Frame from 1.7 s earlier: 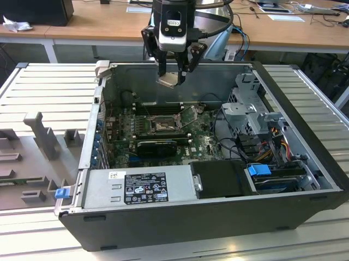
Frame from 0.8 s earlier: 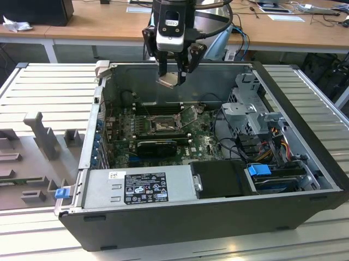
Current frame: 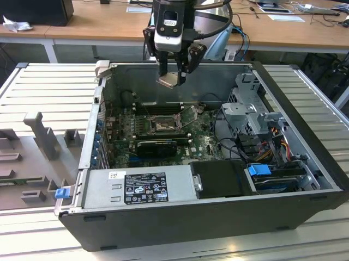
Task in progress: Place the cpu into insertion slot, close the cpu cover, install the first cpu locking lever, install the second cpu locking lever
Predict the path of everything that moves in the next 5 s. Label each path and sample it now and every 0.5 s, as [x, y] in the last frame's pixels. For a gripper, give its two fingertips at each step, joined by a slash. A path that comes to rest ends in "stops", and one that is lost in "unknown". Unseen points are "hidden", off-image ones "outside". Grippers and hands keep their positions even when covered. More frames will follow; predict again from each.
gripper: [180, 84]/[165, 76] [180, 84]/[165, 76] [180, 85]/[166, 77] [180, 86]/[167, 77] [179, 87]/[169, 78] [179, 89]/[169, 79] [179, 91]/[169, 81] stops

